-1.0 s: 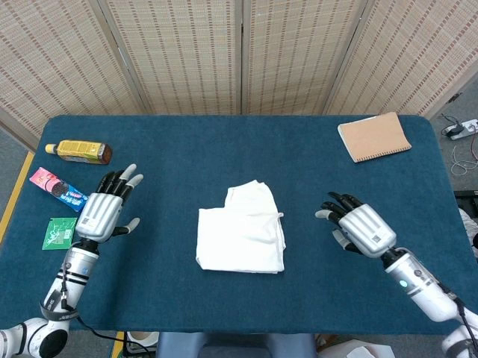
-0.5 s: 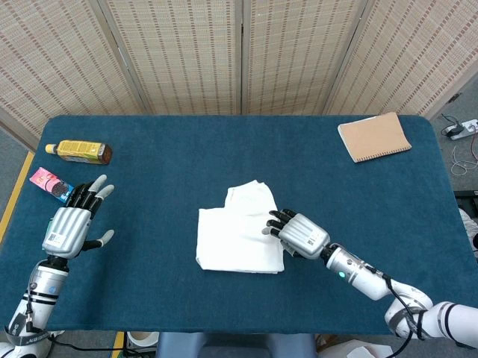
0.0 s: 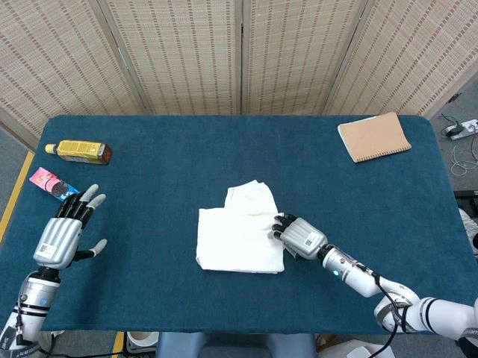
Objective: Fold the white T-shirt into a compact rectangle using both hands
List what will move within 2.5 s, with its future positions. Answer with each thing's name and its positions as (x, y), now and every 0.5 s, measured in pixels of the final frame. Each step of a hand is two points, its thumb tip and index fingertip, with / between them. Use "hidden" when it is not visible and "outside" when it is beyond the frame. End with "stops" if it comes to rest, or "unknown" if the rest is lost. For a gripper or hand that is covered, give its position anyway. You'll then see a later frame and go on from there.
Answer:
left robot hand: (105, 241)/(104, 196) (106, 243)/(104, 197) (106, 243)/(104, 198) (102, 242)/(100, 198) (93, 242)/(89, 197) (84, 239)/(79, 195)
right robot hand: (282, 243)/(269, 236) (287, 250)/(273, 241) (293, 257)/(277, 248) (288, 244)/(273, 234) (290, 230)/(275, 219) (304, 223)/(287, 209)

